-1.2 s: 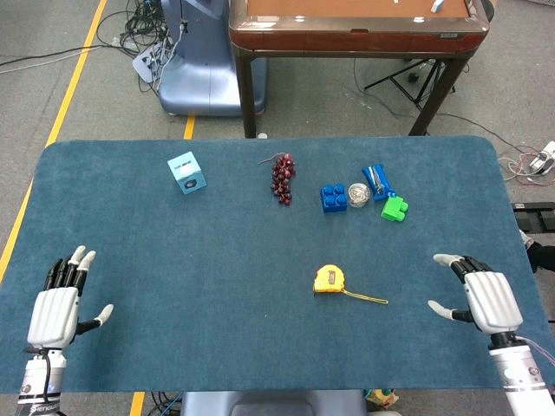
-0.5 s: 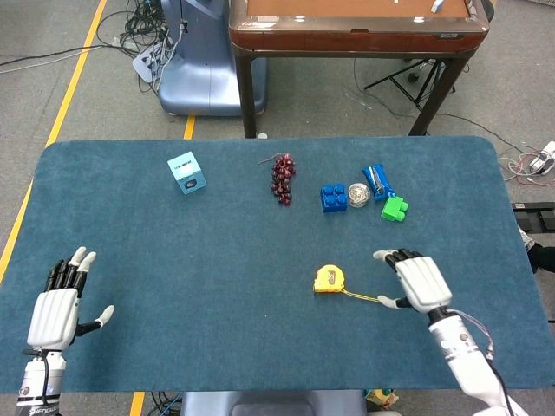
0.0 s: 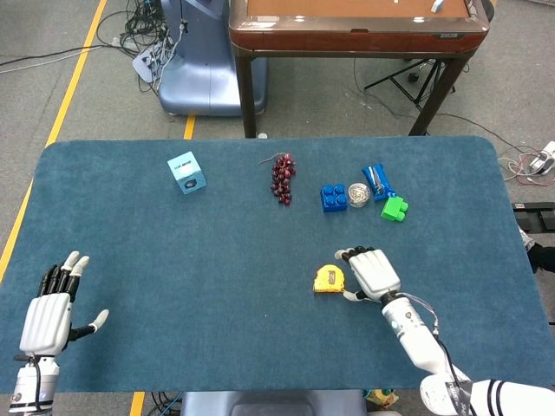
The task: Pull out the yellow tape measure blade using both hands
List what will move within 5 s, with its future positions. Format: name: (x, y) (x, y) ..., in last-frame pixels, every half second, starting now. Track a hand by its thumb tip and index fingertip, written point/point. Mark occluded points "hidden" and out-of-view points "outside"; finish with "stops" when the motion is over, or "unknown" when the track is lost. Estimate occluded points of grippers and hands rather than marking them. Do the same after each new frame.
yellow tape measure: (330, 279) (330, 279) (328, 279) (315, 276) (275, 262) (249, 255) (240, 254) (234, 253) (234, 254) (236, 255) (239, 254)
left robot hand: (107, 312)/(87, 258) (106, 312)/(86, 259) (106, 311)/(86, 258) (115, 299)/(95, 246) (157, 273)/(140, 218) (195, 267)/(181, 212) (212, 268)/(199, 214) (219, 267)/(206, 214) (216, 264)/(202, 212) (207, 260)/(190, 209) (198, 255)/(183, 211)
right robot hand: (345, 294)/(336, 256) (335, 296)/(326, 259) (329, 295)/(321, 260) (315, 292)/(308, 259) (274, 278)/(270, 244) (248, 271)/(245, 236) (238, 270)/(237, 235) (232, 270)/(232, 235) (232, 271)/(231, 237) (235, 271)/(234, 237) (237, 271)/(237, 237)

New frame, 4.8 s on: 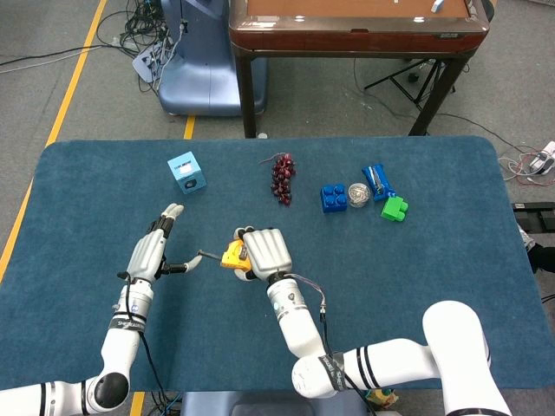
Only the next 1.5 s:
yellow tape measure: (238, 255) (241, 254) (244, 253) (250, 251)
left robot hand: (200, 257)/(182, 207) (193, 252)/(185, 218) (191, 248)/(189, 242) (190, 249)/(188, 244)
right robot hand: (236, 271)/(236, 237) (239, 270)/(239, 237) (242, 269)/(242, 236) (247, 267)/(248, 234)

